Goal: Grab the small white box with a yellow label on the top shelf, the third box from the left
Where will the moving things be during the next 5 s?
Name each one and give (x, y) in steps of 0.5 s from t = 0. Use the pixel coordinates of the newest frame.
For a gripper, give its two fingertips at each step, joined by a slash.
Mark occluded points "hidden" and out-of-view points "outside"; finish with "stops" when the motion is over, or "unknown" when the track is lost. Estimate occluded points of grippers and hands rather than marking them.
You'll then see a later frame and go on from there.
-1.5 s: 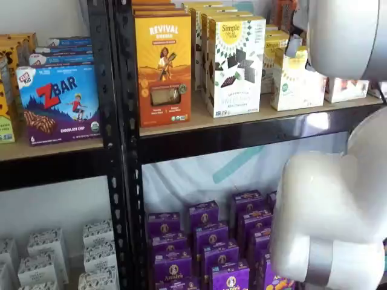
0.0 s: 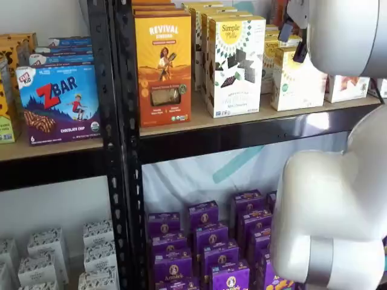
robot gripper: (298, 61)/(282, 41) (301, 66)/(285, 45) (304, 71)/(288, 49) (304, 72)/(288, 50) (302, 73)/(288, 52) (301, 73)/(288, 53) (299, 74)/(289, 55) (298, 74)/(290, 58) (298, 73)/(291, 59) (299, 72)/(292, 58) (298, 77)/(291, 62)

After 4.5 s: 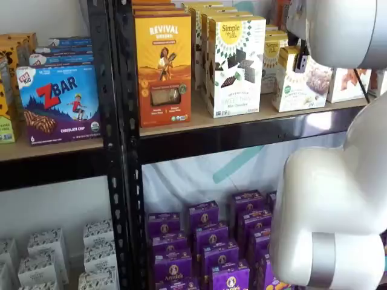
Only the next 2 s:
small white and yellow box: (302, 79) (302, 84) (301, 89) (302, 96) (304, 101)
robot gripper: (299, 72)/(292, 58) (298, 77)/(291, 62) (298, 81)/(290, 65) (298, 88)/(289, 71) (297, 94)/(288, 77)

